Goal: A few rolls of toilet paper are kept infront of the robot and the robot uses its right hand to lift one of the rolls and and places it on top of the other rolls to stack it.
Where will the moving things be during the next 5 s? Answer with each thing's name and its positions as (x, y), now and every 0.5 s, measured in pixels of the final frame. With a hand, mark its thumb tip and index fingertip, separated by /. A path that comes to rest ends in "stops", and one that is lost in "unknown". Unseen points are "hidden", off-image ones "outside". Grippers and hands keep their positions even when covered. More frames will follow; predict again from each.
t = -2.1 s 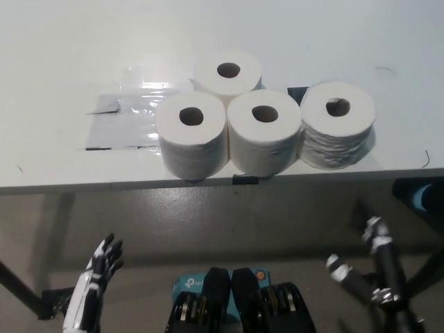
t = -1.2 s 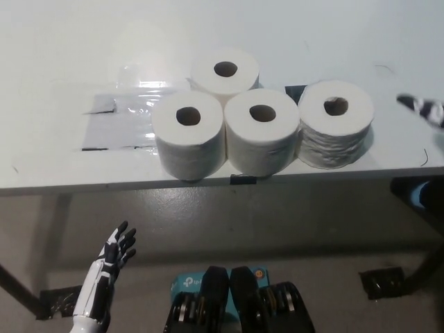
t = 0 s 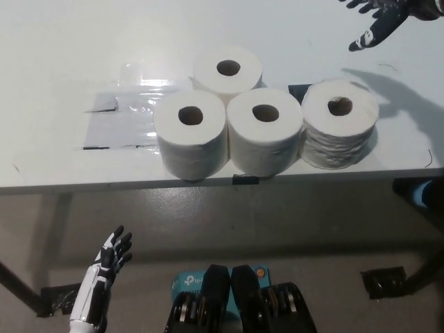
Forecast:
wrinkled white toilet paper roll: (339, 124) (339, 124) (339, 124) (339, 124) (339, 124) (339, 124) (339, 124) (338, 123) (340, 117) (353, 108) (370, 100)
left robot hand: (108, 248)/(123, 225) (107, 248)/(122, 224) (107, 247)/(122, 223) (106, 246)/(122, 223) (107, 247)/(123, 223) (106, 246)/(122, 223) (106, 245)/(122, 222) (104, 241)/(121, 218) (102, 240)/(118, 217) (99, 239)/(115, 216) (95, 240)/(111, 217)
right robot hand: (349, 49)/(336, 0) (343, 68)/(331, 24) (338, 92)/(323, 48) (338, 102)/(321, 59) (339, 106)/(321, 66) (339, 110)/(320, 73) (336, 113)/(321, 79) (332, 112)/(328, 83) (336, 106)/(340, 74) (359, 98)/(374, 70) (385, 100)/(401, 87)

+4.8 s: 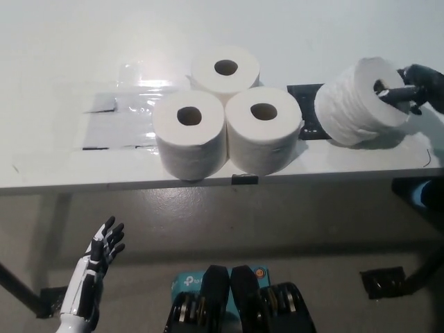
wrinkled white toilet paper roll: (361, 102) (382, 97) (382, 87) (379, 62) (366, 50) (334, 46) (312, 43) (297, 48) (287, 58) (277, 57) (270, 51)
right robot hand: (375, 95)/(394, 74) (401, 107)/(412, 106) (388, 103)/(370, 134) (386, 80)/(355, 108) (375, 65)/(342, 96) (349, 58)/(328, 87) (328, 57)/(317, 78) (313, 62)/(310, 69) (304, 67)/(308, 58) (296, 63)/(304, 49) (290, 55)/(300, 38)

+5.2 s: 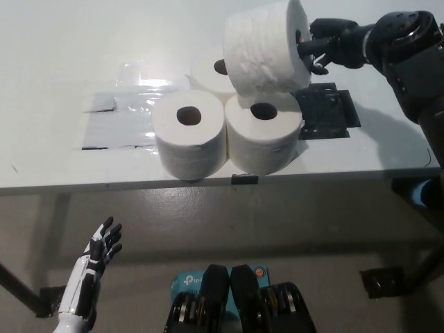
wrinkled white toilet paper roll: (268, 48) (262, 45) (258, 56) (261, 58) (258, 53) (255, 54) (252, 56) (238, 62) (215, 70) stops
left robot hand: (96, 240)/(112, 216) (98, 239)/(113, 216) (99, 234)/(114, 211) (99, 234)/(114, 211) (99, 233)/(115, 210) (100, 231)/(117, 209) (101, 230)/(118, 208) (103, 230)/(120, 208) (106, 230)/(123, 209) (108, 231)/(125, 209) (109, 234)/(126, 214)
right robot hand: (288, 51)/(300, 33) (284, 46)/(295, 22) (279, 64)/(293, 26) (284, 62)/(292, 15) (283, 55)/(280, 6) (281, 48)/(274, 4) (273, 47)/(268, 5) (263, 30)/(258, 3) (257, 8)/(255, 0) (259, 12)/(260, 0) outside

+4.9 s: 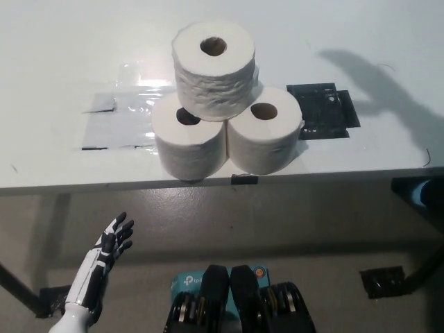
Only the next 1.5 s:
left robot hand: (108, 233)/(126, 212) (110, 238)/(126, 220) (110, 237)/(126, 219) (105, 264)/(121, 248)
right robot hand: outside (333, 123)/(337, 31) (314, 262)/(344, 168) (314, 292)/(355, 216)

